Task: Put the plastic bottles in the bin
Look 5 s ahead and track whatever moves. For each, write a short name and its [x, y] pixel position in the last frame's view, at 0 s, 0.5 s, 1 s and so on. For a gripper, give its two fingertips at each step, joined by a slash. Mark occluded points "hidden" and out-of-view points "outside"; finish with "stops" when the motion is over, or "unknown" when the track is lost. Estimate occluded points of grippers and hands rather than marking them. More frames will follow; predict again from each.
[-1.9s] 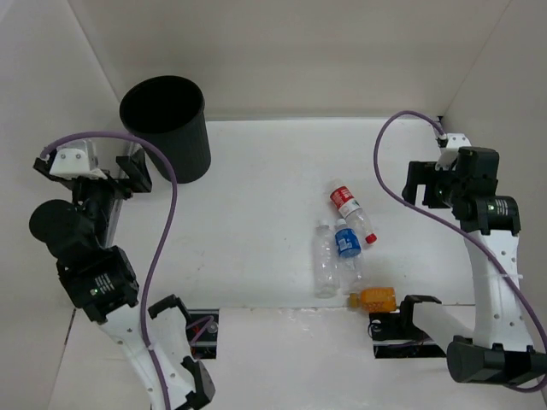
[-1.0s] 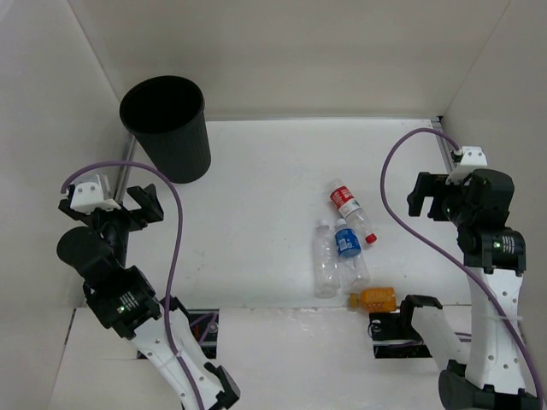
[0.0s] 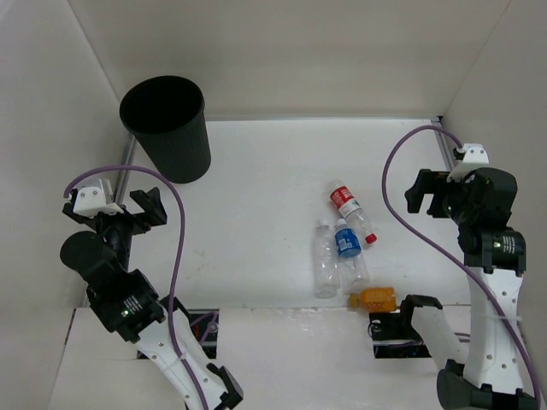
red-label bottle: [351, 211] [351, 211] [351, 211] [351, 211] [352, 215] [348, 189] [319, 140] [324, 123] [339, 122] [338, 125] [320, 116]
robot's left gripper: [114, 193]/[154, 186] [114, 193]/[154, 186] [111, 191]/[153, 184] [110, 184]/[158, 180] [112, 180]/[161, 178] [111, 181]/[158, 178] [187, 143]/[204, 144] [281, 143]/[293, 151] [331, 143]/[345, 162] [336, 132]/[350, 152] [329, 130]/[336, 140]
robot's right gripper: [407, 192]/[441, 193] [374, 211]/[403, 201] [342, 197]/[365, 186] [330, 193]/[351, 183] [331, 210]/[350, 203] [335, 189]/[340, 187] [313, 111]/[324, 106] [312, 114]/[320, 109] [329, 108]/[335, 106] [329, 113]/[333, 111] [333, 114]/[340, 110]

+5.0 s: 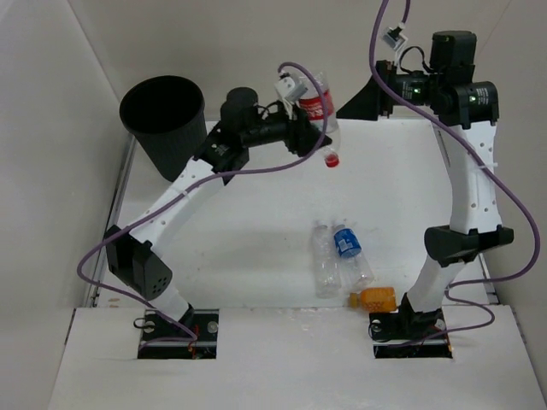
red-label bottle: [320, 115] [130, 51] [158, 107] [178, 119] [184, 123] [182, 122] [176, 121] [176, 120] [183, 122] [183, 123] [178, 121]
blue-label bottle: [352, 254] [352, 254] [352, 254] [352, 254] [352, 254] [351, 254] [357, 173] [353, 109] [373, 102] [367, 101] [329, 81]
robot's left gripper: [322, 127]/[329, 136] [136, 67]/[151, 70] [136, 106]/[164, 109] [93, 88]/[141, 94] [86, 112]/[134, 113] [69, 98]/[124, 100] [132, 121]/[170, 126] [285, 135]/[301, 144] [366, 135]/[376, 152] [371, 137]/[381, 154] [364, 136]/[367, 142]
robot's right gripper: [337, 113]/[344, 110] [393, 128]/[405, 130] [397, 130]/[414, 126] [363, 227]/[389, 217] [345, 241]/[368, 234] [339, 253]/[357, 247] [342, 203]/[354, 200] [346, 105]/[354, 103] [367, 95]/[371, 96] [365, 101]/[365, 102] [361, 112]/[360, 110]

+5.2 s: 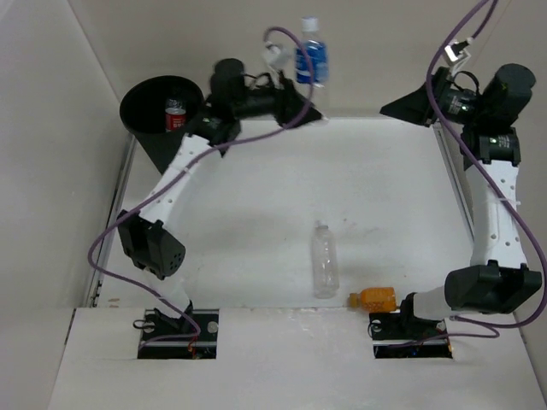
red-label bottle: [175, 120] [178, 121] [177, 120] [167, 120] stops
blue-label bottle: [313, 73] [131, 58] [177, 129] hidden hidden hidden hidden hidden hidden hidden hidden
clear unlabelled bottle: [323, 260] [323, 260] [323, 260] [323, 260] [323, 260] [324, 200] [336, 123] [352, 126] [348, 138] [262, 100] [153, 80]
robot's left gripper: [315, 107]/[320, 113] [131, 70]/[142, 71] [131, 92]/[158, 92] [34, 90]/[92, 85] [55, 112]/[105, 105] [84, 116]/[131, 112] [275, 146]/[294, 167] [338, 149]/[352, 173] [350, 145]/[359, 163] [253, 89]/[263, 97] [137, 69]/[166, 79]
robot's right gripper: [381, 109]/[381, 109] [408, 117]/[410, 115] [406, 126]/[413, 124] [342, 242]/[368, 237] [317, 252]/[341, 246] [316, 238]/[320, 237] [331, 111]/[343, 109] [354, 119]/[363, 116] [351, 135]/[357, 131] [389, 141]/[402, 139] [394, 159]/[411, 156]

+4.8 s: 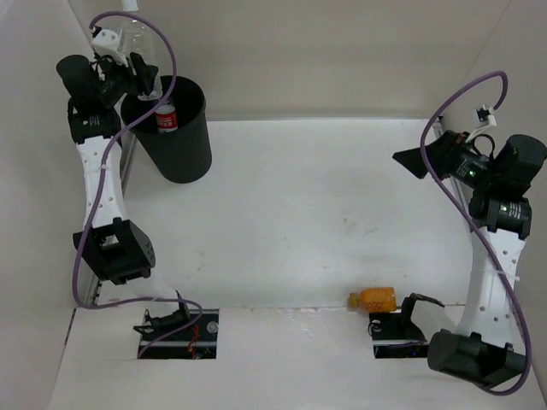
clear unlabelled bottle: [141, 53] [174, 125] [174, 126] hidden [174, 126] [174, 126] [174, 126] [174, 126] [174, 126] hidden [174, 127]
small orange bottle: [373, 300] [373, 300] [373, 300] [373, 300] [373, 300] [373, 300] [375, 300] [373, 296] [344, 249] [238, 67] [176, 76]
robot's left gripper: [140, 61]/[155, 66] [125, 85]/[157, 92] [64, 73]/[118, 79] [216, 124]/[245, 149] [346, 223]/[354, 255] [364, 265]/[372, 293] [370, 284]/[378, 312] [382, 292]/[385, 303] [349, 242]/[355, 258] [234, 42]/[253, 56] [173, 80]/[192, 88]
robot's right gripper: [395, 154]/[410, 153] [373, 207]/[398, 188] [376, 299]/[376, 265] [422, 146]/[464, 127] [471, 169]/[521, 182] [483, 145]/[533, 162] [523, 101]/outside [518, 93]/outside [530, 90]/outside [460, 125]/[483, 134] [410, 153]/[438, 156]

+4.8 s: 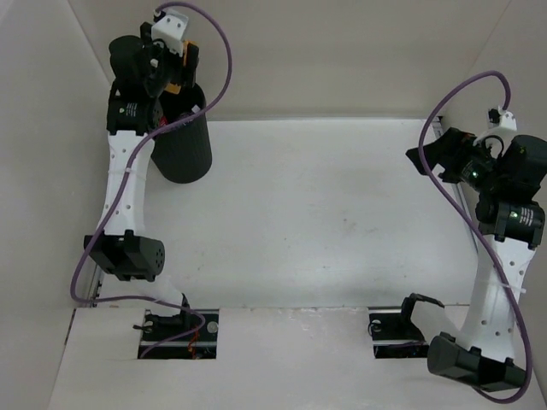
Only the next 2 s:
small orange bottle: [181, 67] [167, 92] [161, 118] [166, 133] [169, 136]
robot's left gripper: [175, 47]/[196, 57] [162, 88]/[180, 95] [145, 88]/[177, 97] [68, 92]/[122, 98] [48, 168]/[99, 155]
robot's right gripper: [409, 151]/[435, 155] [404, 168]/[434, 166] [403, 170]/[434, 169] [408, 181]/[440, 181] [410, 187]/[439, 192]

